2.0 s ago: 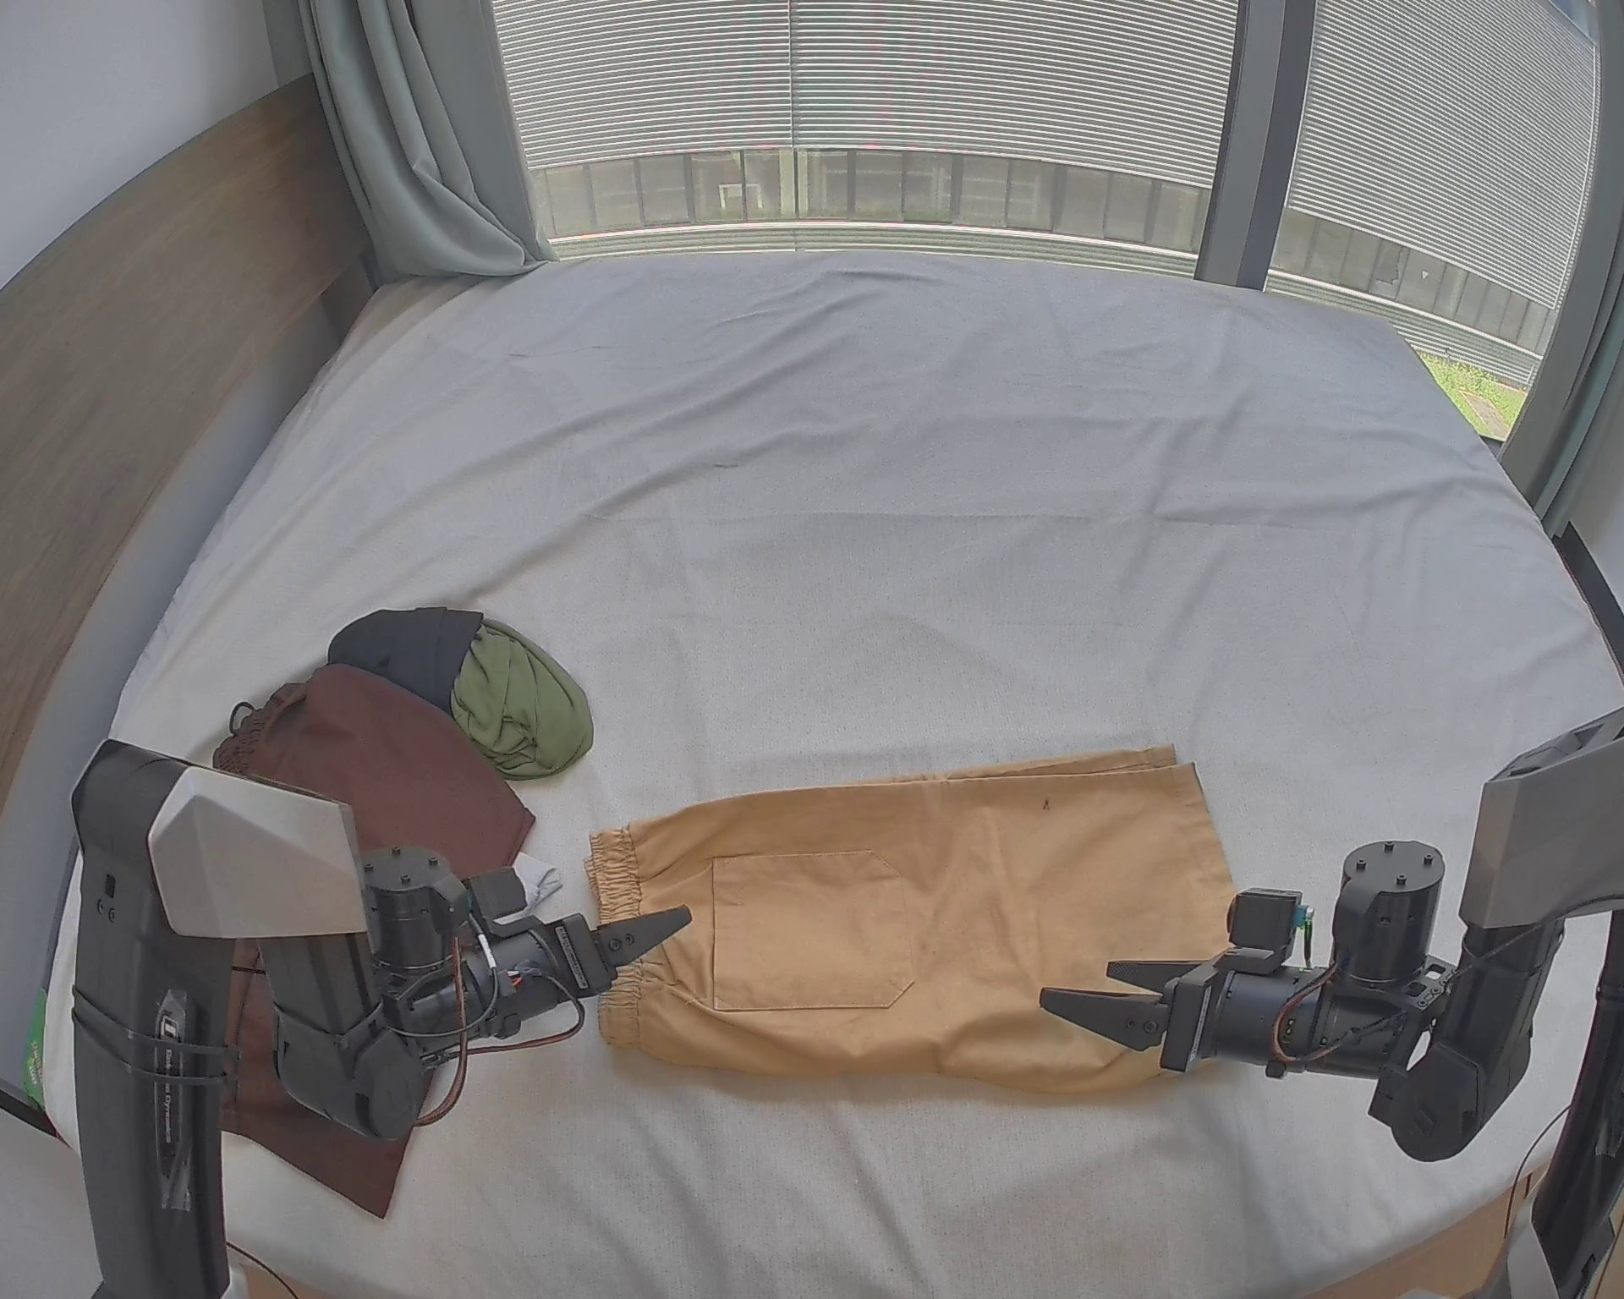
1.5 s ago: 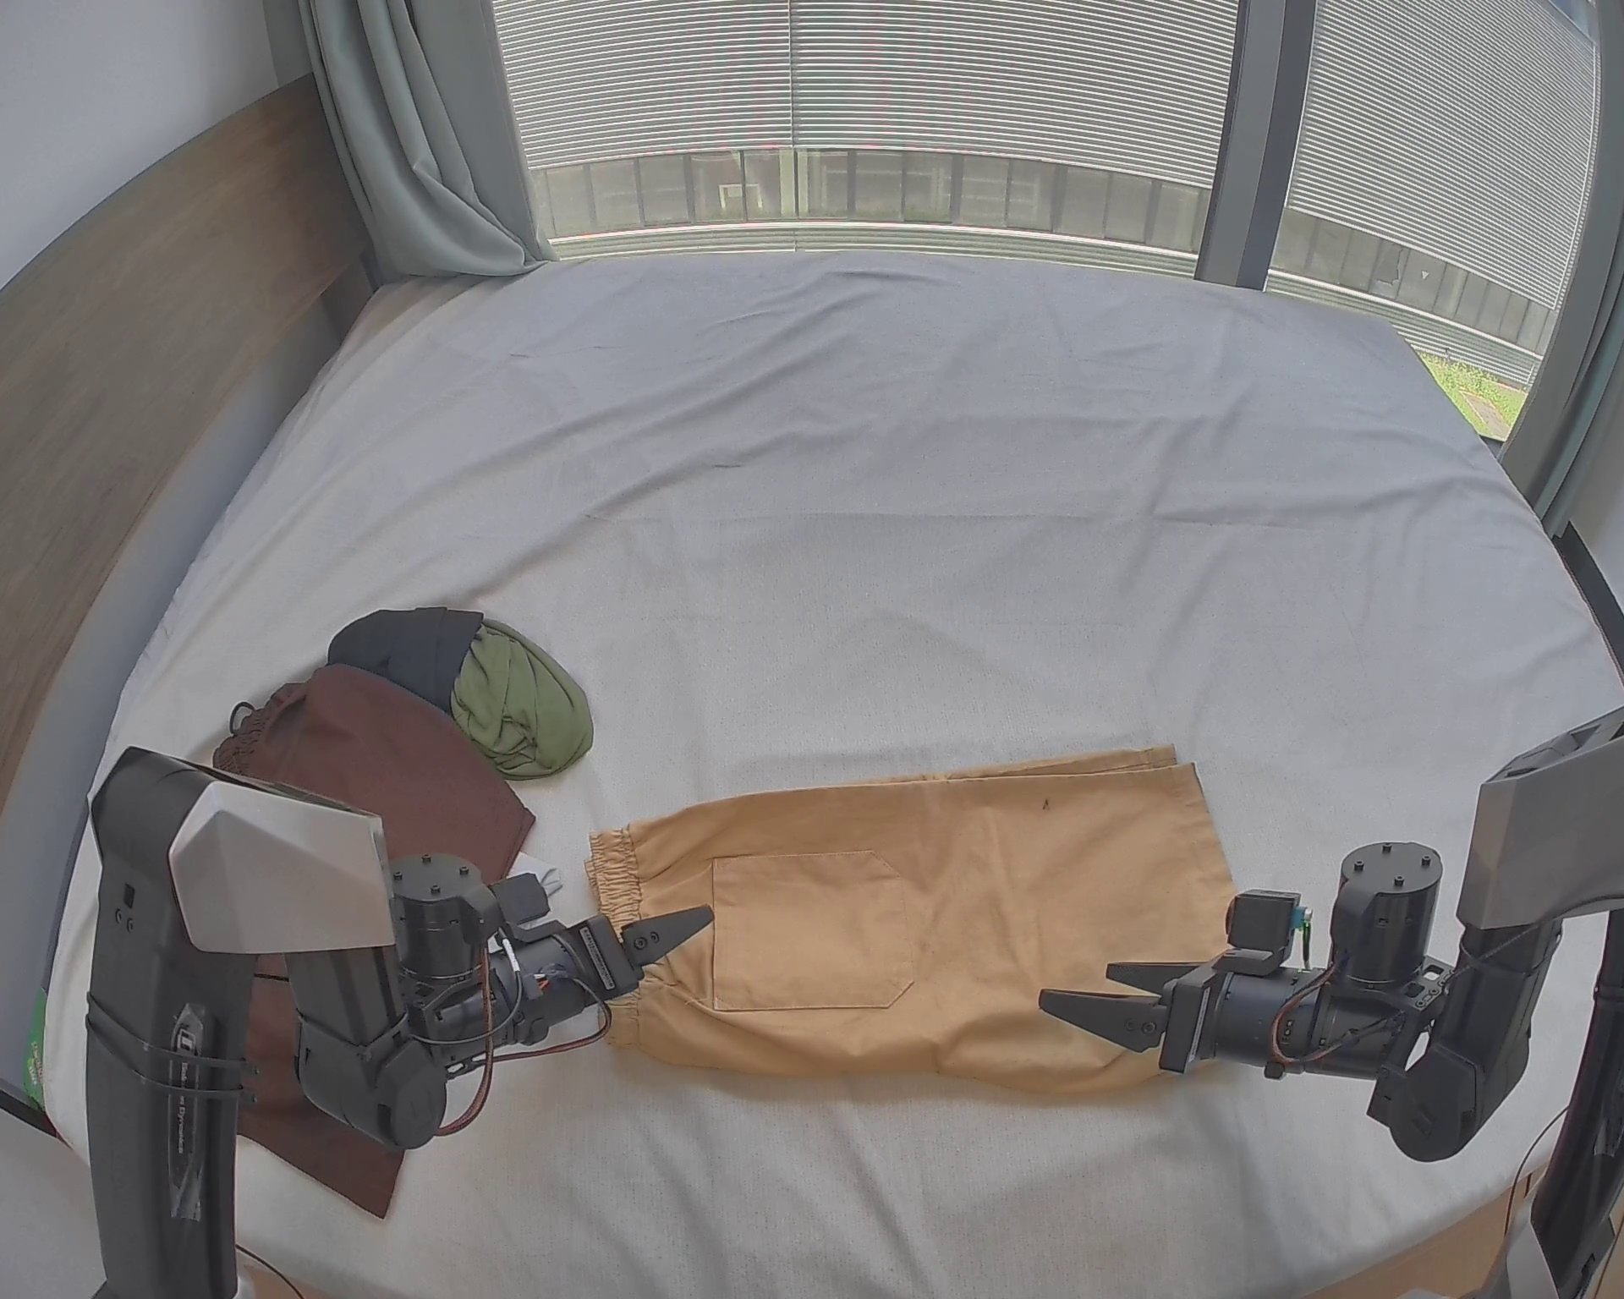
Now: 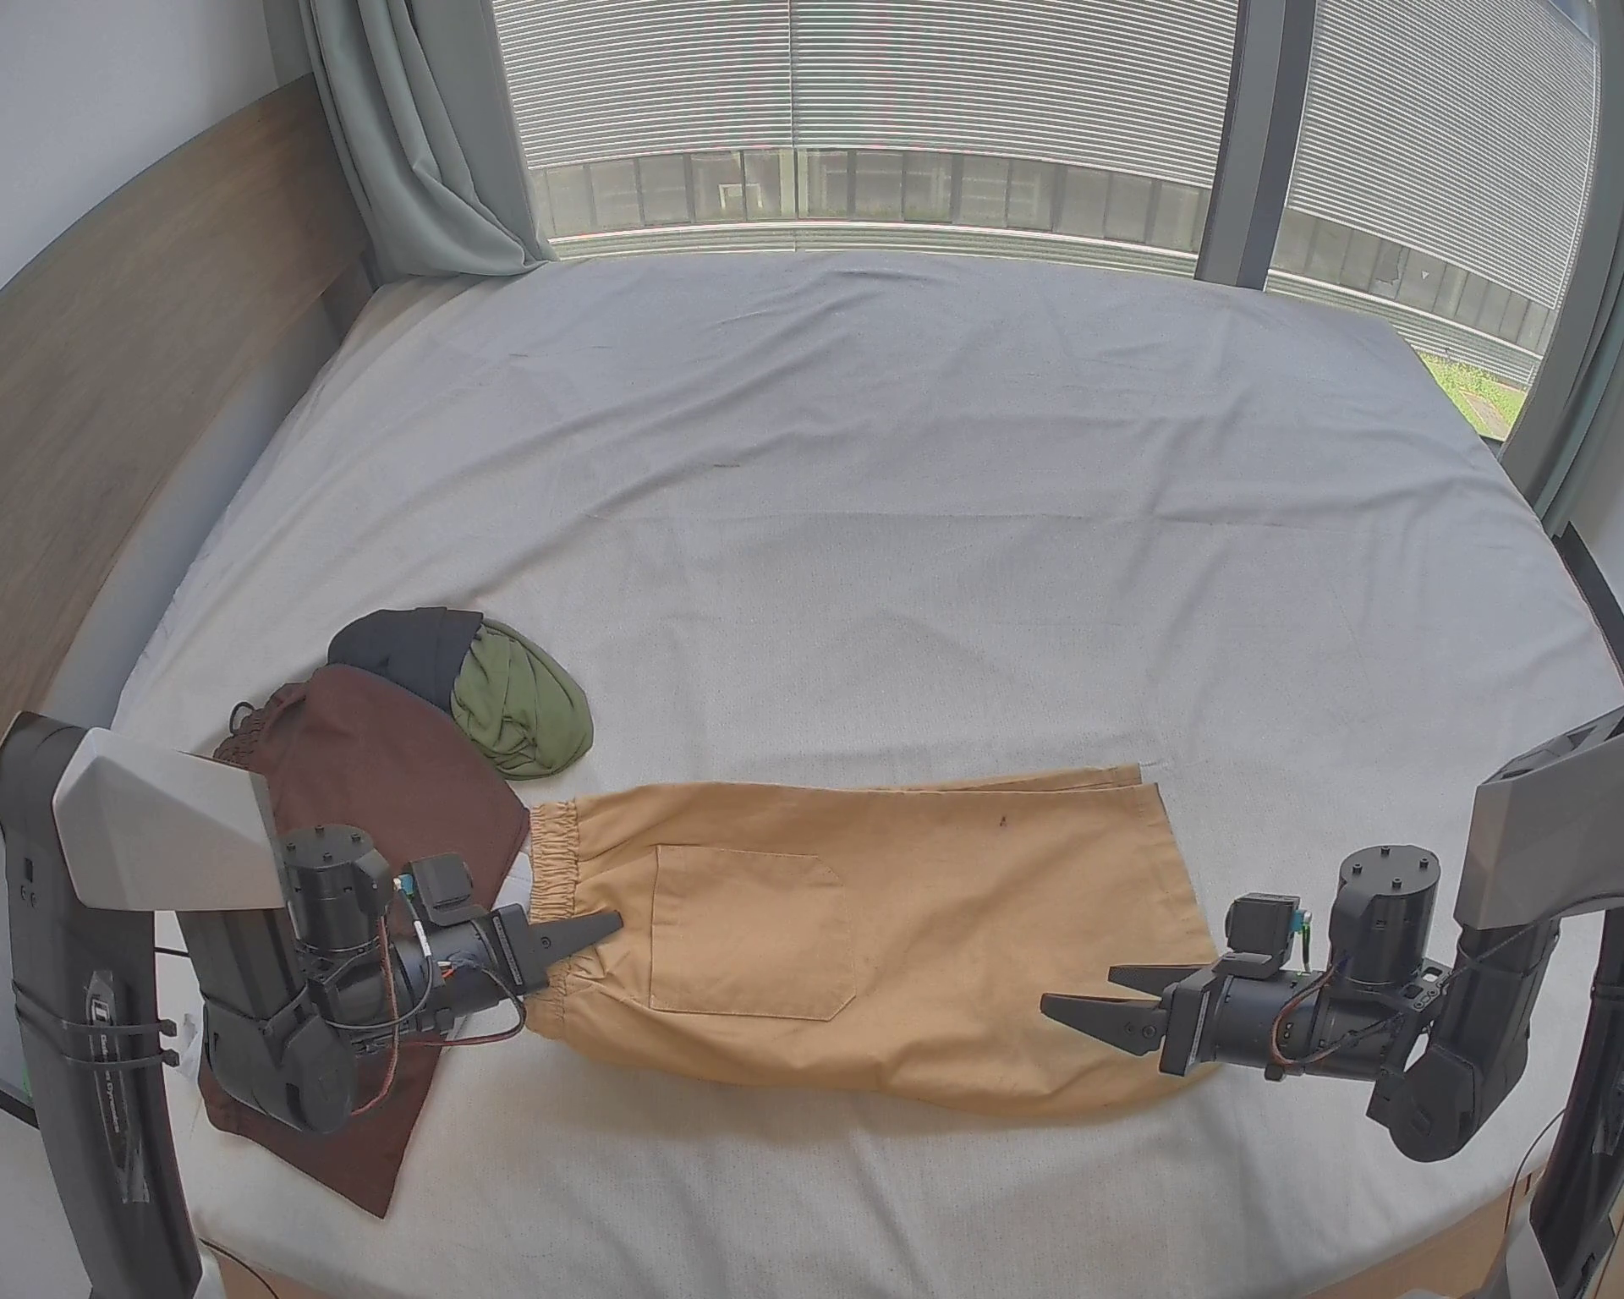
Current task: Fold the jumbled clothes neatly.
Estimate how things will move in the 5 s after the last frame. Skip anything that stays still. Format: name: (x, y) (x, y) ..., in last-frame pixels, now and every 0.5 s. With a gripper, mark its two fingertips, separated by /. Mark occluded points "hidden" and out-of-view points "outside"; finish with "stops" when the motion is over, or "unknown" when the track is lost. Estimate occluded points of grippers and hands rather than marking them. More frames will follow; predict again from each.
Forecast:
tan shorts: (883, 939) (870, 943) (846, 948) (820, 951) (810, 949) (804, 946) (828, 951) (848, 949) (867, 947) (891, 948) (916, 957)
robot's left gripper: (611, 925)/(619, 922) (601, 930)/(608, 928) (566, 927)/(573, 926) (530, 916)/(536, 915) (505, 897)/(511, 895) (511, 885)/(516, 883) (575, 897)/(582, 896) (632, 898)/(638, 896) (683, 877)/(690, 873) (754, 873)/(761, 869) (834, 901)/(842, 897)

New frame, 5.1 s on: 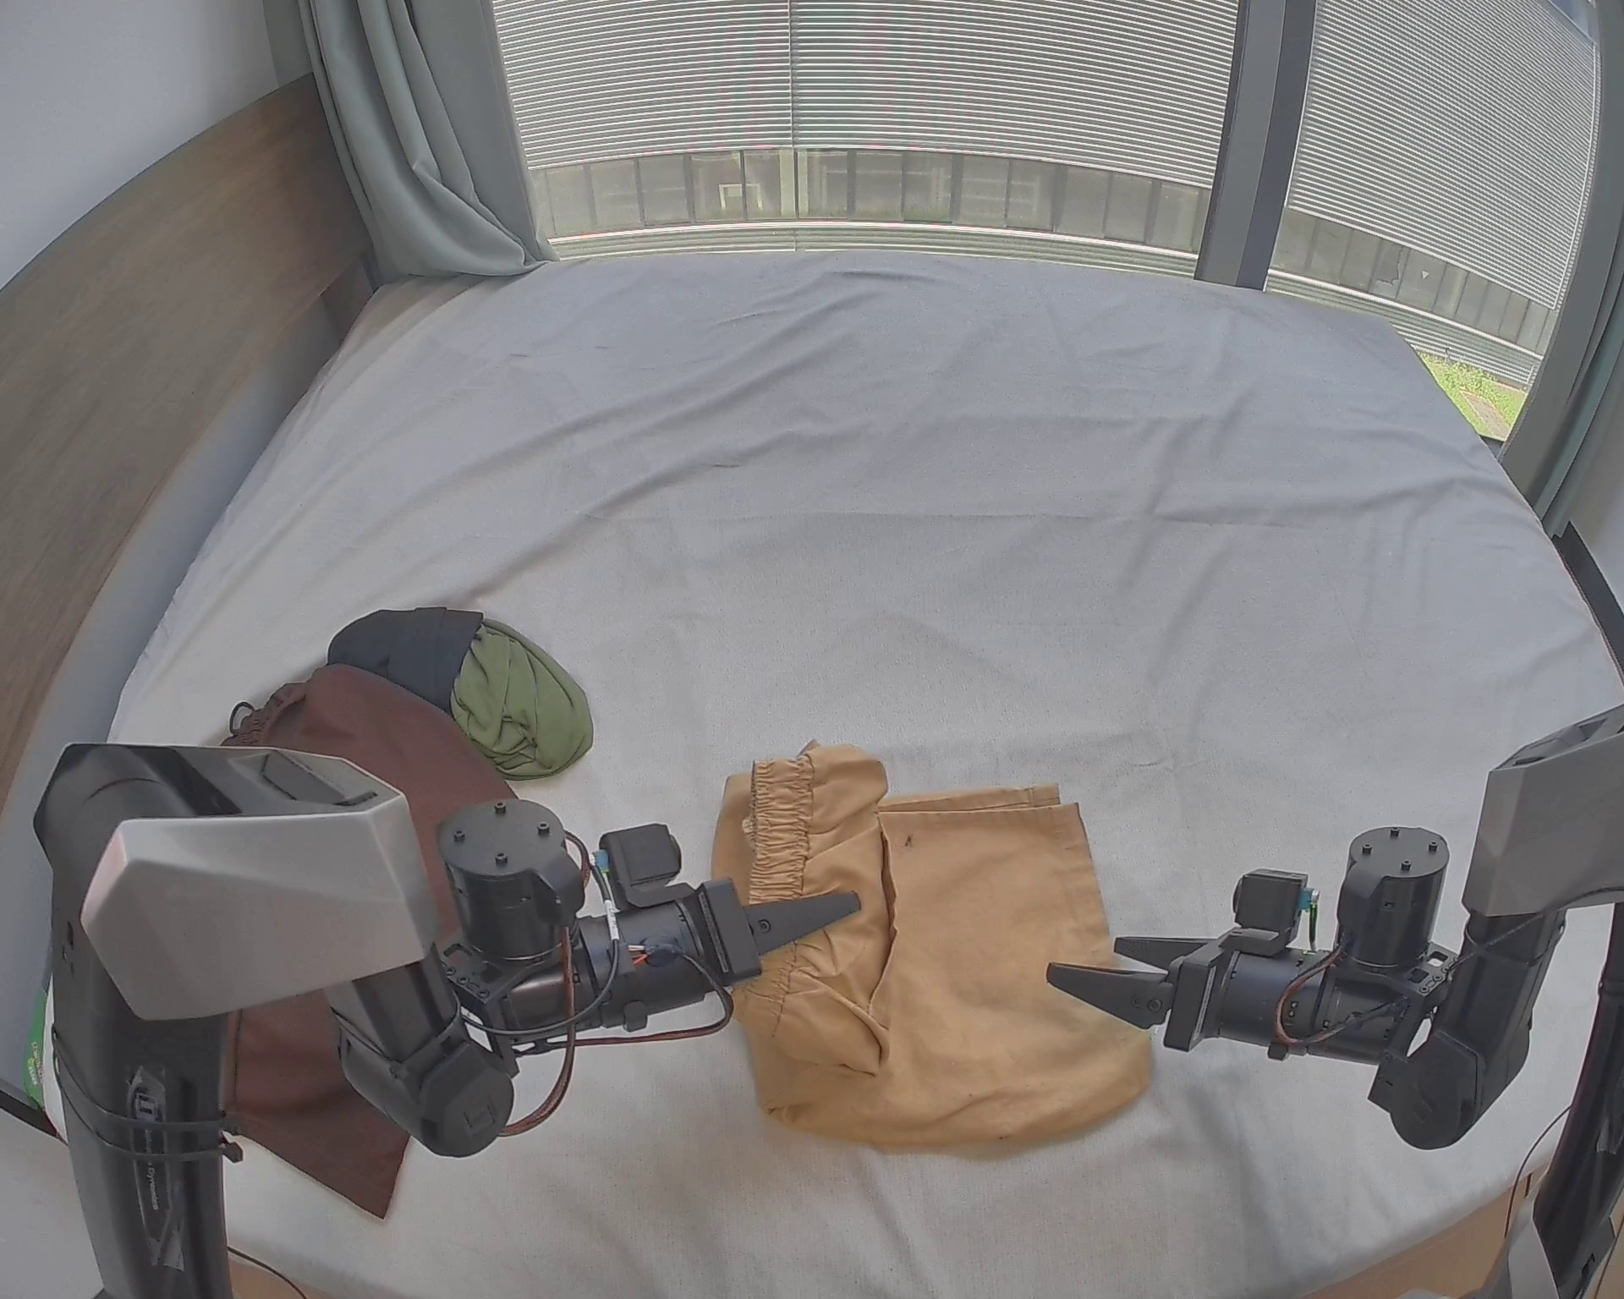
tan shorts: (921, 959) (932, 964) (942, 970) stops
robot's left gripper: (848, 911)/(856, 906) (902, 924)/(909, 919) (919, 942)/(934, 933) (886, 927)/(946, 888) (807, 901)/(866, 860) (718, 905)/(782, 885) (656, 890)/(721, 883) stops
robot's right gripper: (1053, 966)/(1119, 939) (1058, 949)/(1124, 925) (1063, 936)/(1128, 913) (1062, 938)/(1128, 915) (1037, 969)/(1103, 942) (1005, 1017)/(1073, 986) (996, 1065)/(1069, 1032) (997, 1090)/(1070, 1057) (1059, 1064)/(1132, 1027) (1075, 1075)/(1148, 1044) (1026, 1074)/(1098, 1062)

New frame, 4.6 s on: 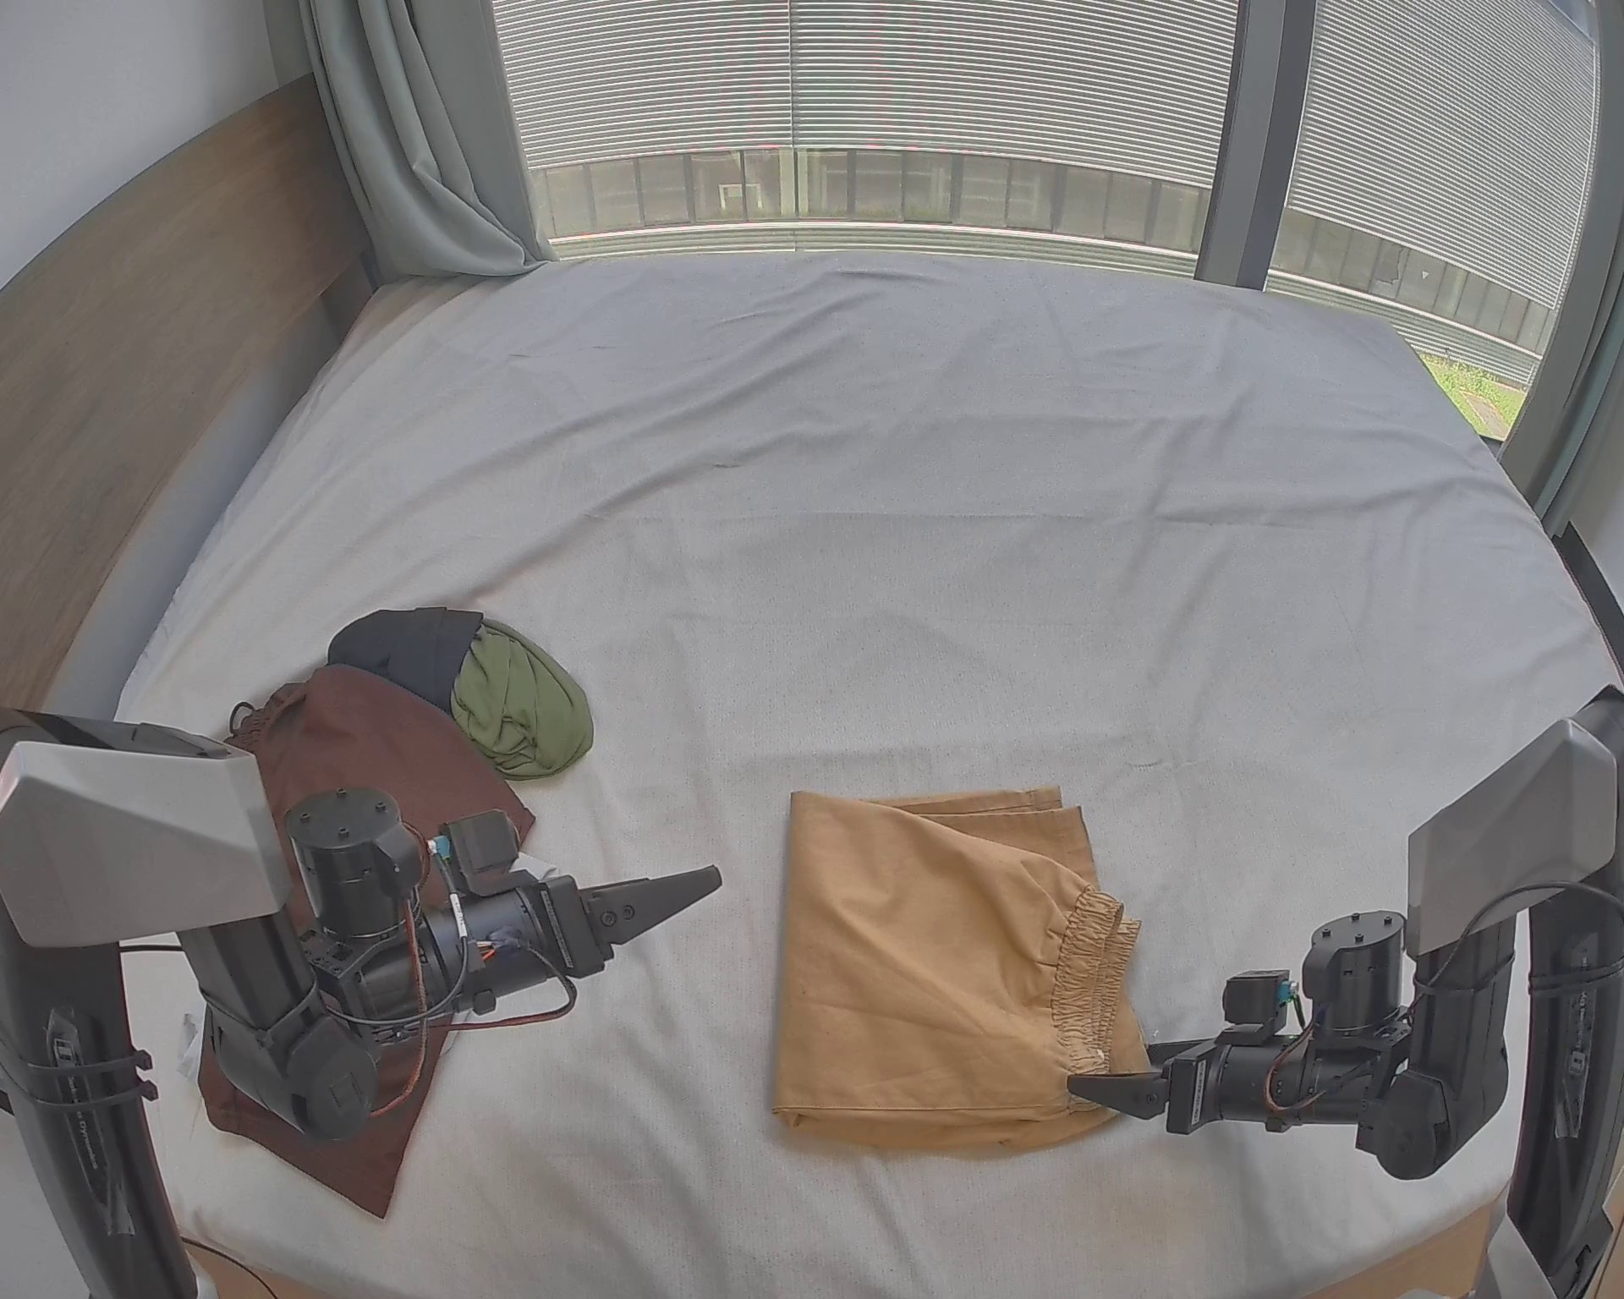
tan shorts: (952, 972) (950, 972) (949, 972) (949, 972) (948, 971) (945, 970) (939, 959) (926, 932) (916, 886) (901, 809) (880, 715)
robot's left gripper: (650, 887)/(715, 881) (650, 889)/(716, 883) (650, 889)/(716, 883) (650, 890)/(716, 885) (637, 888)/(711, 912) (613, 875)/(678, 974) (592, 869)/(656, 967) (597, 875)/(660, 975) stops
robot's right gripper: (1072, 1078)/(1145, 1050) (1013, 1074)/(1084, 1062) (1004, 1066)/(1072, 1054) (1033, 1060)/(1045, 1058) (1027, 1055)/(1039, 1053) (1024, 1049)/(1036, 1047) (1019, 1022)/(1031, 1019) (997, 929)/(1008, 925) (994, 863)/(1002, 859) (1002, 756)/(1006, 755) (974, 638)/(977, 641)

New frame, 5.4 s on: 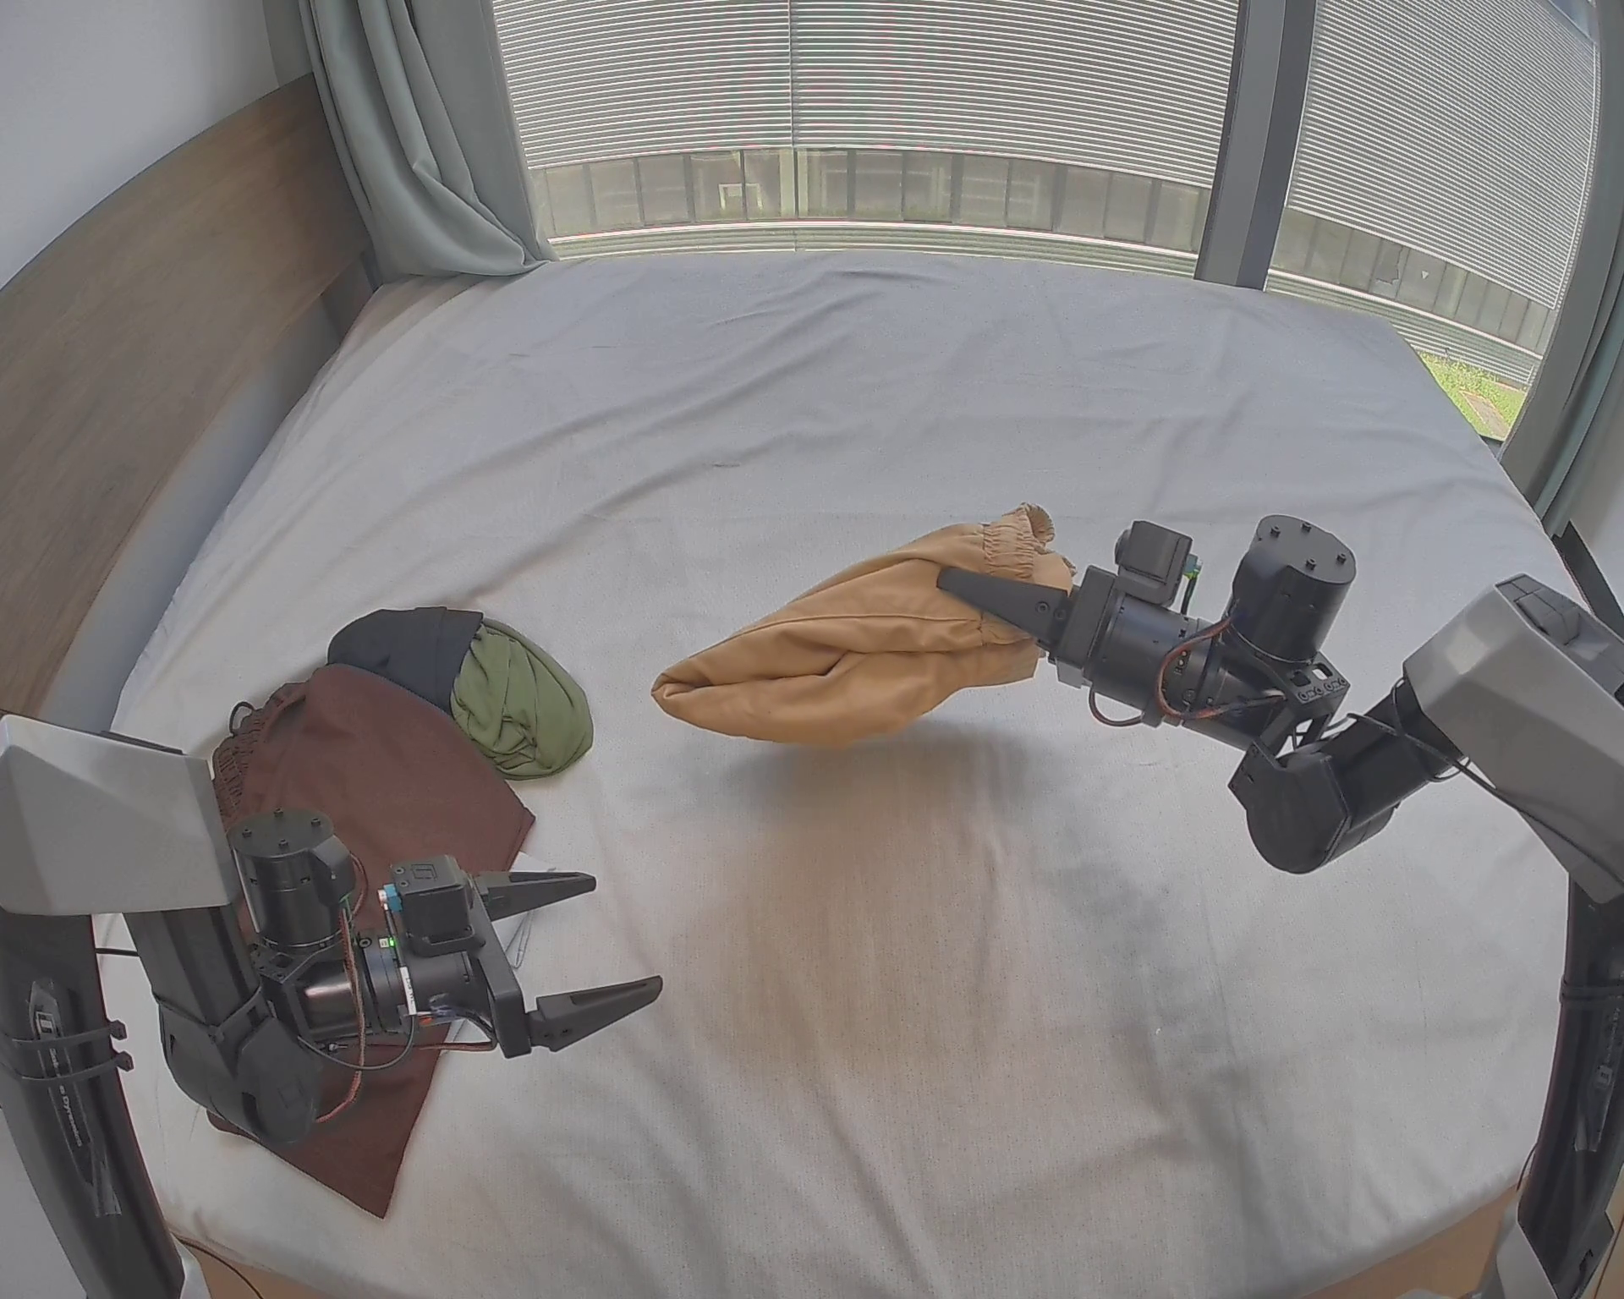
tan shorts: (863, 639) (862, 625) (861, 610) (859, 632) (862, 703) (863, 715) (866, 727) stops
robot's right gripper: (944, 574)/(948, 580) (932, 589)/(937, 595) (946, 491)/(951, 498) (926, 588)/(931, 594) (937, 740)/(943, 745) (938, 762)/(944, 768) (946, 784)/(988, 801) (1040, 696)/(1080, 721) (982, 640)/(1023, 661) (943, 678)/(991, 696) (939, 726)/(993, 737)

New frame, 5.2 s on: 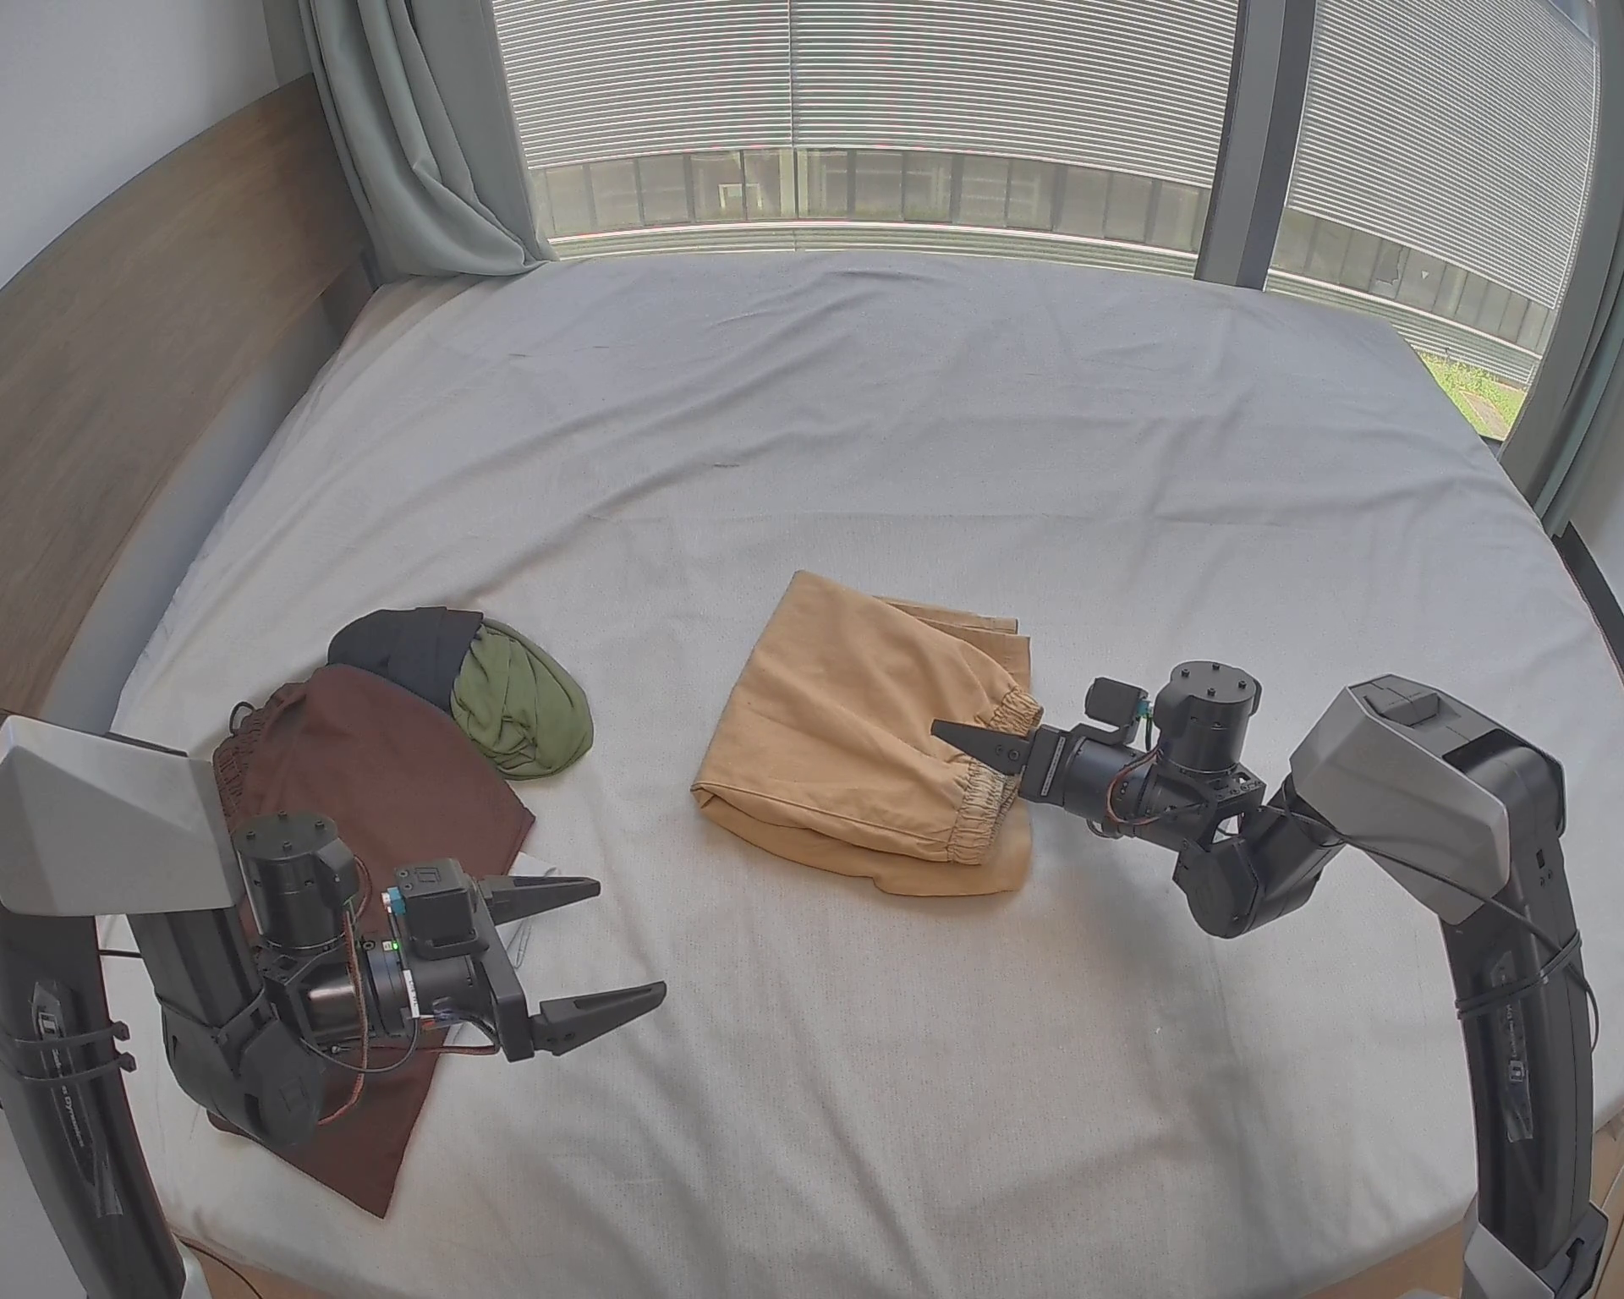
robot's left gripper: (599, 891)/(661, 991) (601, 854)/(665, 968) (631, 895)/(690, 1055) (517, 877)/(600, 1065) (338, 752)/(443, 863) (261, 837)/(356, 952) (158, 996)/(248, 1135) (138, 1099)/(251, 1217) (69, 1090)/(180, 1146) stops
robot's right gripper: (939, 722)/(992, 733) (977, 614)/(1036, 623) (1100, 753)/(1179, 700) (1310, 793)/(1393, 714) (1454, 824)/(1533, 720) (1537, 986)/(1615, 845) (1532, 1087)/(1622, 991) (1551, 1067)/outside (1539, 1081)/outside (1528, 1095)/(1615, 1014) (1529, 1088)/(1613, 1029)

